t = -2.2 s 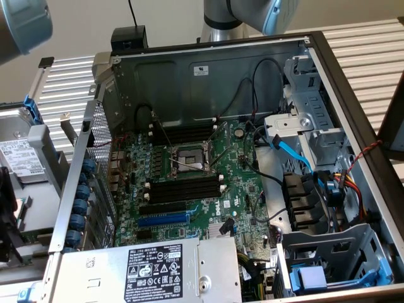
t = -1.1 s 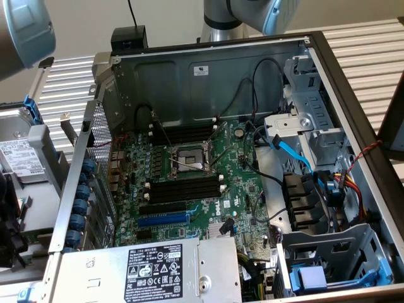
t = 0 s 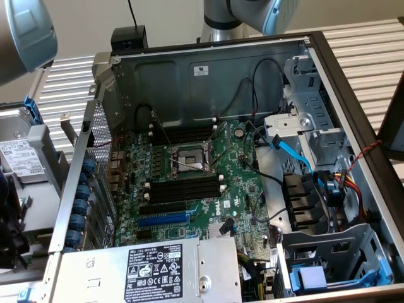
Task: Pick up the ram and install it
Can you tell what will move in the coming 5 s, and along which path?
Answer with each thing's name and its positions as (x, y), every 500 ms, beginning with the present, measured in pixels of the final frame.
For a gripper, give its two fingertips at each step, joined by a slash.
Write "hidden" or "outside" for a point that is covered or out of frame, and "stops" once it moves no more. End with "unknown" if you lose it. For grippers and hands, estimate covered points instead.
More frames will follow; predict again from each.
black robot gripper: (26, 269)/(27, 250) (26, 269)/(27, 250) (25, 267)/(27, 253) (25, 263)/(26, 257) (24, 263)/(25, 258) (24, 263)/(25, 259) (24, 263)/(25, 259) (22, 261)/(23, 257) (18, 255)/(20, 252) (14, 249)/(15, 245) (11, 244)/(12, 240)

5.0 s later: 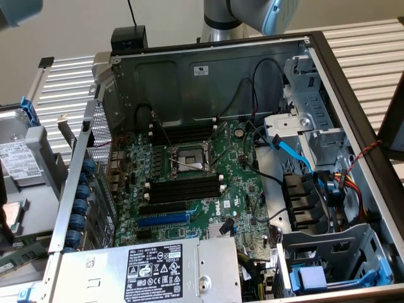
black robot gripper: (11, 244)/(12, 240) (11, 244)/(12, 240) (11, 244)/(12, 240) (11, 244)/(12, 239) (11, 246)/(13, 239) (13, 252)/(15, 239) (15, 257)/(18, 242) (18, 260)/(21, 245) (19, 262)/(22, 247) stops

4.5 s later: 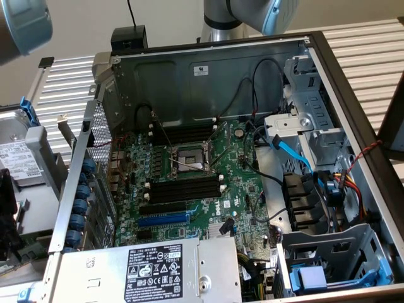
black robot gripper: (20, 263)/(23, 247) (20, 262)/(22, 248) (20, 261)/(22, 249) (20, 260)/(22, 250) (20, 259)/(22, 251) (20, 258)/(21, 253) (19, 257)/(20, 254) (17, 256)/(18, 253) (15, 257)/(16, 253) (13, 257)/(15, 253) (12, 256)/(13, 252)

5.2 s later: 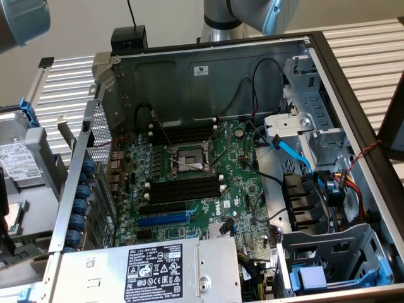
green RAM stick: (9, 258) (8, 257) (7, 253) (7, 247) (8, 239) (7, 230) (6, 222) (5, 211) (4, 200) (3, 192) (3, 185)
black robot gripper: (11, 256)/(12, 252) (8, 254)/(9, 250) (4, 251)/(5, 247) (1, 247)/(2, 243) outside outside outside outside outside outside outside

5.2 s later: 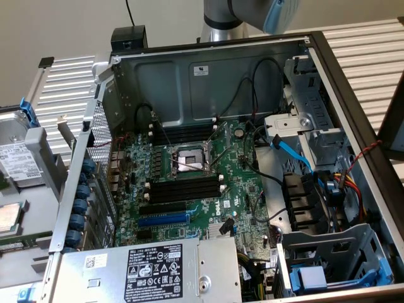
green RAM stick: (3, 182) (5, 176) (6, 171) (8, 170) (10, 168) (11, 167) (18, 164) (29, 161) (42, 158) (56, 155) (75, 152)
black robot gripper: outside outside outside outside outside (20, 158)/(23, 154) (27, 155)/(30, 151) (41, 152)/(43, 148) (56, 149)/(58, 145) (71, 146)/(73, 142) (90, 143)/(92, 139)

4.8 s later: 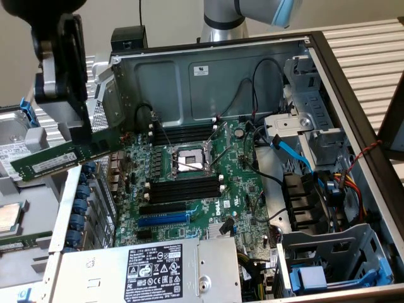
green RAM stick: (68, 153) (86, 151) (104, 149) (122, 146) (134, 144) (146, 142) (158, 140) (170, 138) (172, 131) (174, 127) (174, 123)
black robot gripper: (83, 144)/(85, 140) (102, 142)/(103, 138) (121, 140)/(122, 136) (140, 138)/(140, 134) (152, 136)/(153, 132) (165, 134)/(165, 130) (177, 132)/(178, 128) (190, 130)/(190, 126) (191, 123)/(191, 119) (193, 119)/(193, 115) (193, 115)/(193, 111)

